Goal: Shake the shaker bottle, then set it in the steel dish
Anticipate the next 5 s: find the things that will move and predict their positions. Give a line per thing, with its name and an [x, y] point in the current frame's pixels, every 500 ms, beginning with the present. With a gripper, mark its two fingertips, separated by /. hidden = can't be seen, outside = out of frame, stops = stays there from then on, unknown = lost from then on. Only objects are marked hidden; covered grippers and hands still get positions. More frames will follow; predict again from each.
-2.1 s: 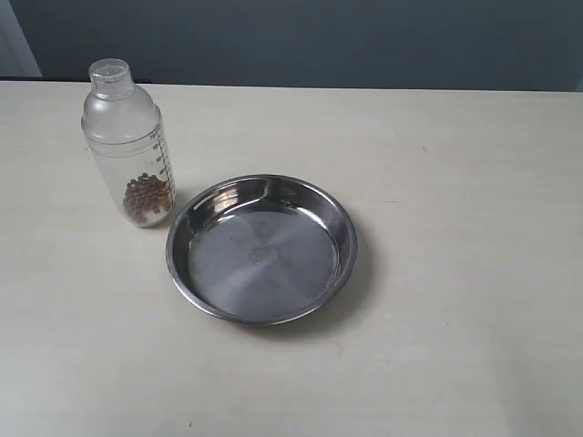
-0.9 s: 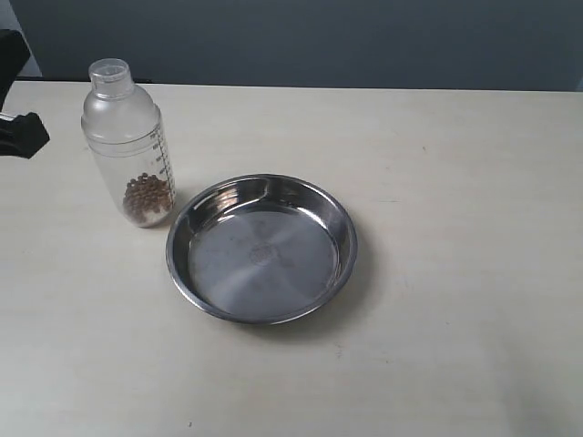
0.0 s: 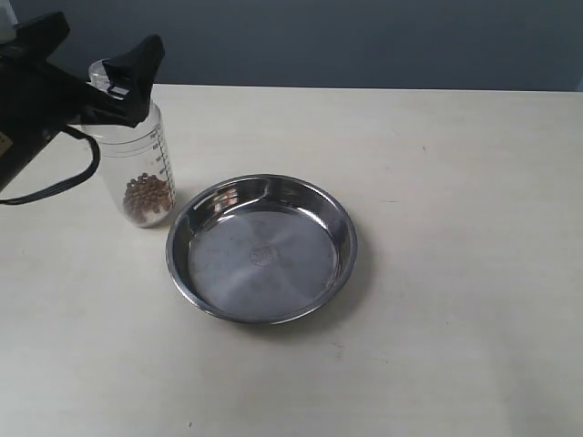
clear plastic shaker bottle: [128, 144] [128, 144] [128, 144] [134, 145] [139, 146] [129, 131] [110, 105] [196, 23] [239, 27] [270, 103] [283, 134]
robot's left gripper: [44, 13]/[135, 27] [48, 41]/[126, 44] [89, 91]/[158, 97] [104, 127]/[168, 133] [118, 129]/[172, 137] [93, 128]/[150, 129] [76, 96]/[137, 96] outside outside/[297, 13] [259, 145]/[313, 171] [276, 71]/[338, 101]

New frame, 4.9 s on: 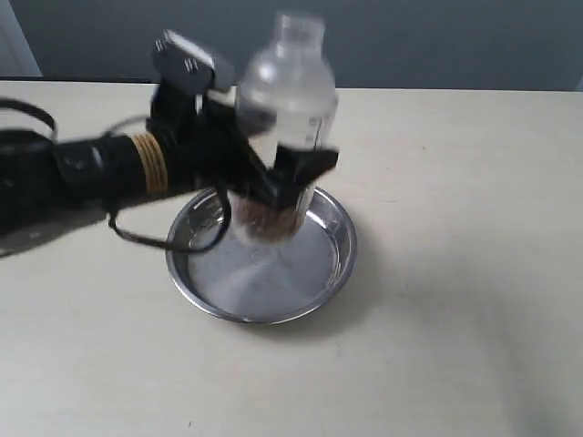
clear plastic shaker bottle: [283, 130] [280, 151] [258, 111] [236, 71] [215, 107] [255, 135] [262, 81] [272, 48] [284, 111] [283, 118] [279, 105]
robot's left gripper: [272, 130]/[328, 161] [269, 146]/[327, 172] [272, 135]/[331, 170] [275, 127]/[335, 160] [205, 96]/[272, 106] [235, 102]/[303, 127] [196, 109]/[264, 118] [252, 65]/[325, 89] [269, 45]/[344, 74] [255, 109]/[322, 130] [263, 113]/[331, 146]

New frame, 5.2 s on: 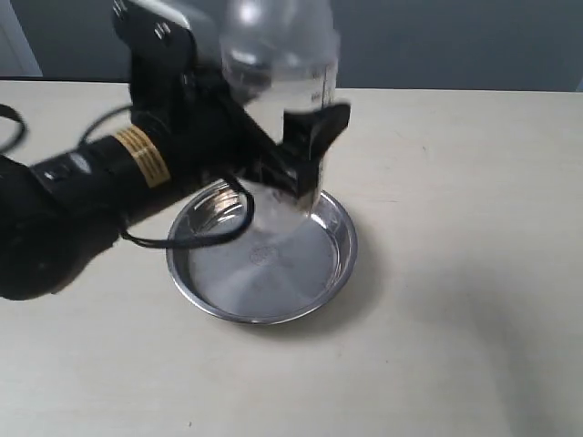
clear plastic shaker bottle: [278, 100] [274, 58] [263, 103] [262, 129] [261, 99] [258, 98] [252, 43] [255, 40] [264, 84] [284, 146] [283, 175]
robot's left gripper: [260, 69]/[333, 94] [249, 177]/[310, 207] [238, 38]/[317, 72] [253, 35]/[333, 71] [236, 44]/[316, 72] [229, 60]/[307, 83] [242, 130]/[310, 160] [231, 89]/[305, 112] [239, 160]/[303, 191] [259, 137]/[324, 164] [255, 121]/[321, 153]

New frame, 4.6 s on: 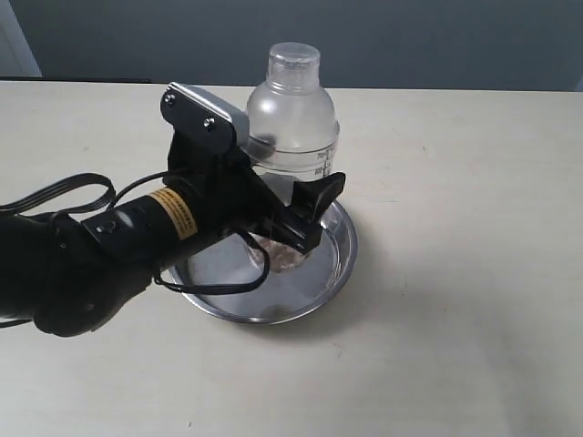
clear plastic shaker bottle: [288, 158] [282, 179] [275, 199] [274, 202] [271, 200] [275, 203] [281, 206] [281, 209] stops
robot's left gripper: [265, 133]/[330, 163] [251, 121]/[318, 154] [248, 169]/[308, 201] [251, 174]/[310, 198] [245, 173]/[304, 192] [251, 175]/[309, 194] [252, 141]/[318, 165] [242, 95]/[316, 125] [214, 47]/[217, 48] outside outside

